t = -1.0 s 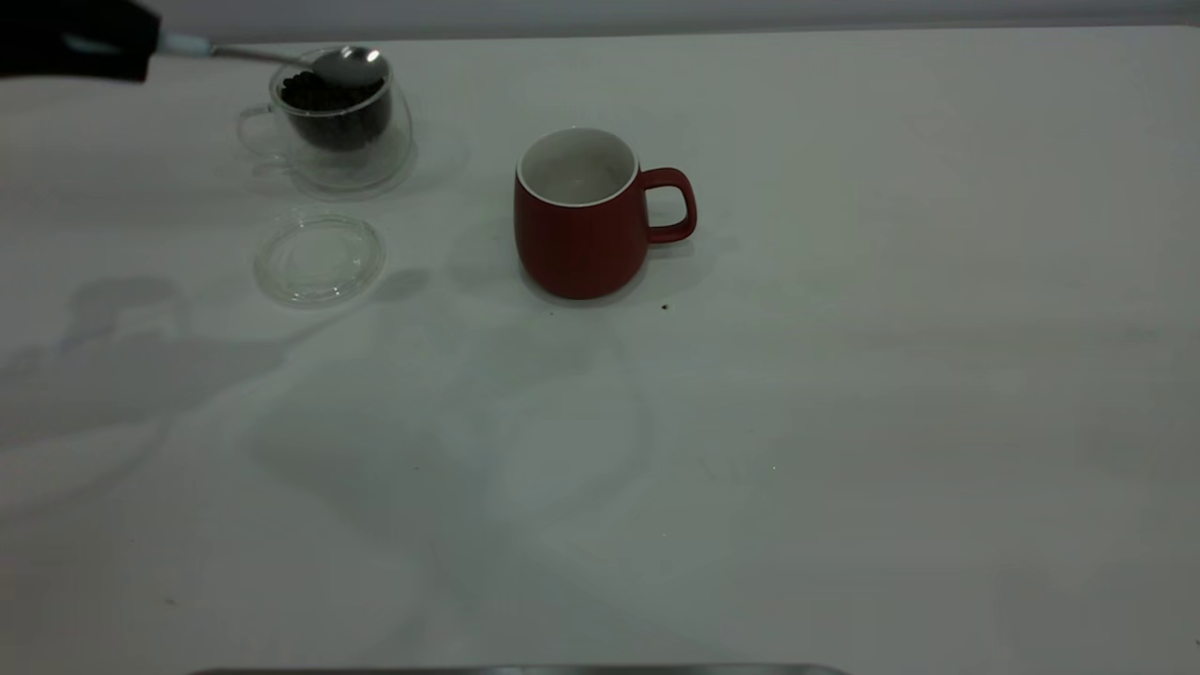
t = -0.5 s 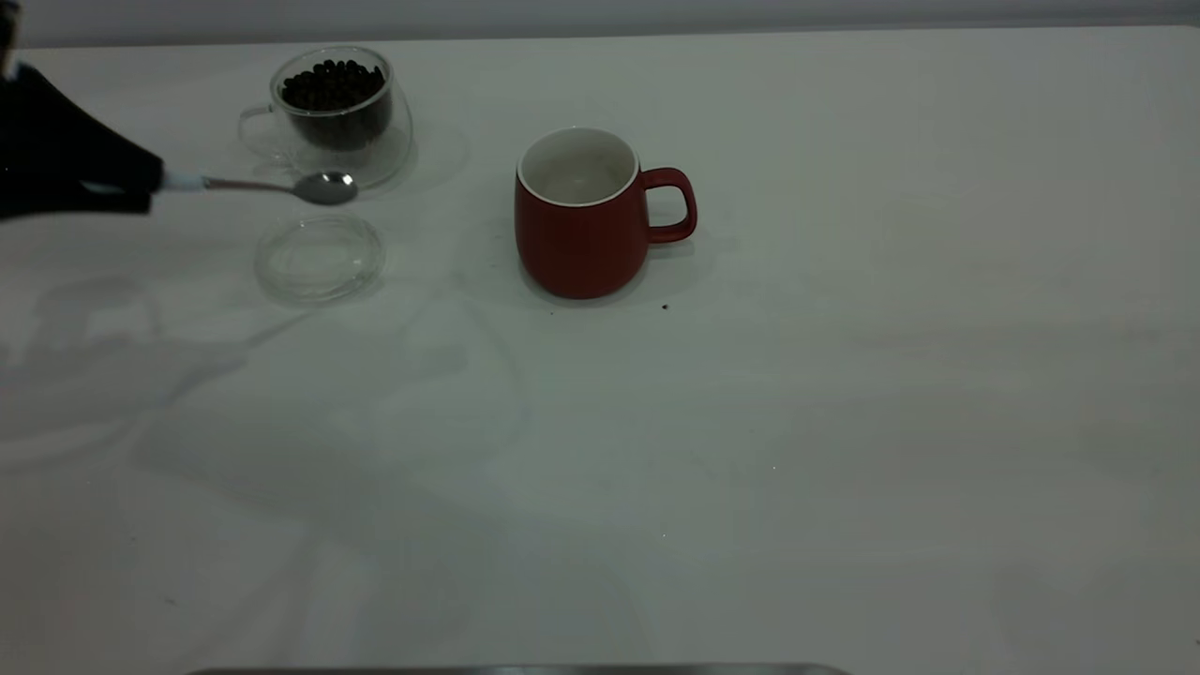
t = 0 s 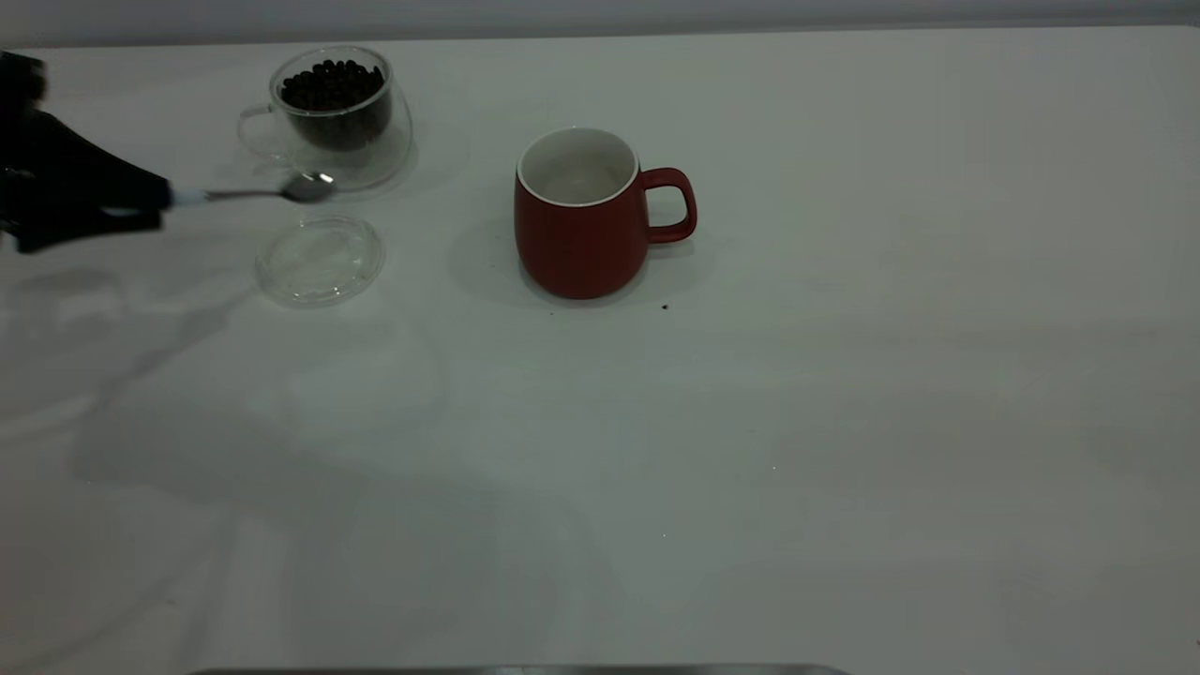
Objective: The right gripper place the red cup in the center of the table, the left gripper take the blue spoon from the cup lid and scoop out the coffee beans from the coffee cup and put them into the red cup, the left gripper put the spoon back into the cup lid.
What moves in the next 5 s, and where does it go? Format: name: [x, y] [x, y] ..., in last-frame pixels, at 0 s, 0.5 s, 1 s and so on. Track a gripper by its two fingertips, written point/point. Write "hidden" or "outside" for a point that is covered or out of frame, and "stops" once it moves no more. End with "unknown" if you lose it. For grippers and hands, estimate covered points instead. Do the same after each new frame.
metal spoon with light blue handle: [225, 195] [216, 233] [237, 241] [257, 248] [269, 259] stops
robot's left gripper: [153, 221]/[158, 208] [139, 253]/[143, 240] [180, 270]/[185, 258] [203, 281]/[208, 268] [198, 303]/[210, 272] [170, 302]/[183, 261] [95, 252]/[95, 204] outside outside outside outside

